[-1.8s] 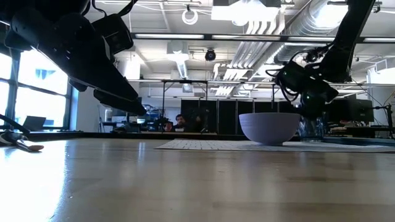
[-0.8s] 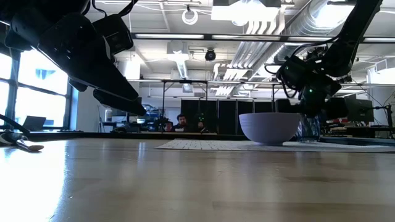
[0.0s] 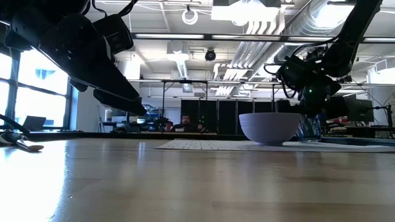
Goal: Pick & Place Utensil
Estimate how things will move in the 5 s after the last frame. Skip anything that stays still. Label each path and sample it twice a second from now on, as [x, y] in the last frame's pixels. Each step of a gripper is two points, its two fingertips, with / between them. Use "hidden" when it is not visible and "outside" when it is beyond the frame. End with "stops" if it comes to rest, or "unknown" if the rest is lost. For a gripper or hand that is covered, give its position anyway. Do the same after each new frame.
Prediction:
robot's right gripper: [292, 121]/[317, 120] [291, 126]/[317, 125] [295, 123]/[320, 123] [290, 123]/[314, 122] [289, 133]/[315, 131] [291, 132]/[317, 132] [295, 127]/[322, 129] [292, 105]/[316, 111] [277, 76]/[293, 90] [312, 83]/[329, 94] outside

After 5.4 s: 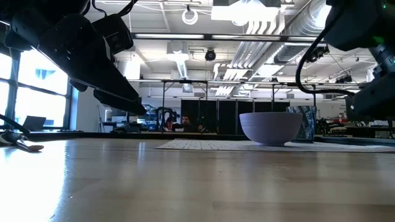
purple straw: hidden hidden hidden hidden [354, 86] [338, 74] [322, 63] [309, 63] [303, 80] [306, 87] [308, 93]
robot's right gripper: outside outside outside outside [328, 78]/[328, 78] [298, 24]/[298, 24] [314, 19]/[314, 19] [320, 31]/[320, 31] [298, 58]/[300, 58] [292, 58]/[301, 57] [265, 6]/[272, 12]

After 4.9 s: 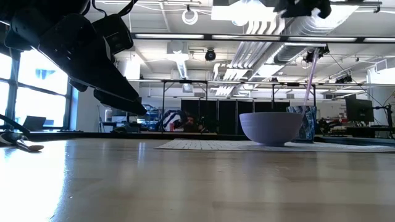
robot's left gripper: [146, 104]/[138, 87] [146, 104]/[138, 87] [146, 104]/[138, 87] [146, 104]/[138, 87] [146, 104]/[138, 87] [146, 104]/[138, 87] [153, 95]/[147, 76] [169, 66]/[166, 44] [167, 71]/[163, 51] stops
robot's right gripper: [273, 12]/[280, 16] outside/[249, 5] outside/[299, 12] outside outside outside outside outside outside outside outside

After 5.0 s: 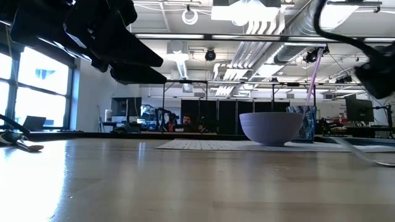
red-handled fork: [383, 163] [327, 149] [314, 152] [312, 151] [312, 148] [305, 148] [304, 148] [302, 147] [299, 147] [298, 132] [299, 109]
robot's right gripper: outside [332, 153]/[334, 151] [306, 156]/[310, 153] [289, 159]/[295, 155] [288, 145]/[290, 144] [275, 112]/[276, 112] [281, 142]/[283, 138] [261, 138]/[264, 134] [261, 143]/[264, 140] [259, 141]/[261, 140] [258, 132]/[258, 132]

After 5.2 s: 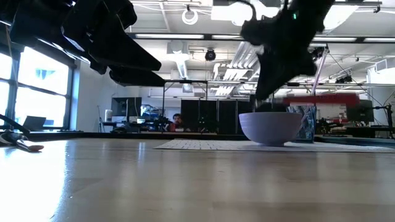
red-handled fork: [300, 99] [298, 87] [296, 95] [294, 106] [293, 113] stops
orange-handled spoon: [22, 144] [22, 144] [22, 144] [22, 144] [22, 144] [22, 144] [22, 144] [22, 144] [22, 144] [24, 144] [53, 144]
robot's left gripper: [165, 74]/[161, 56] [165, 74]/[161, 56] [165, 74]/[161, 56] [165, 74]/[161, 56] [165, 74]/[161, 56] [166, 71]/[164, 48] [148, 54]/[134, 29] [80, 78]/[97, 68] [13, 119]/[49, 119] [7, 130]/[47, 134] [44, 137]/[76, 139]
robot's right gripper: [258, 100]/[258, 100] [280, 86]/[280, 86] [271, 115]/[271, 115] [270, 118]/[272, 119] [259, 96]/[263, 98] [235, 52]/[238, 55] [232, 22]/[234, 28] [222, 21]/[224, 25] [215, 33]/[217, 36] stops

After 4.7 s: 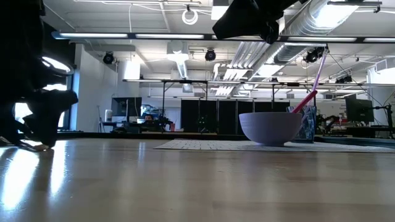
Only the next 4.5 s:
orange-handled spoon: [26, 144] [72, 144] [84, 145] [84, 144] [91, 144] [94, 144] [91, 144] [92, 144] [94, 144] [98, 143]
robot's left gripper: [20, 137]/[56, 141] [65, 137]/[93, 136] [77, 136]/[99, 134] [81, 134]/[105, 130] [83, 142]/[110, 138] [88, 140]/[112, 137] [87, 135]/[107, 133] [91, 141]/[112, 139] [95, 140]/[112, 139] [86, 143]/[96, 144]
robot's right gripper: [215, 32]/[217, 36] [215, 31]/[217, 36] [215, 31]/[217, 36] [215, 31]/[217, 36] [215, 32]/[217, 36] [215, 32]/[217, 36] [215, 32]/[217, 36] [215, 33]/[218, 37] [213, 44]/[215, 47] [212, 43]/[215, 47]

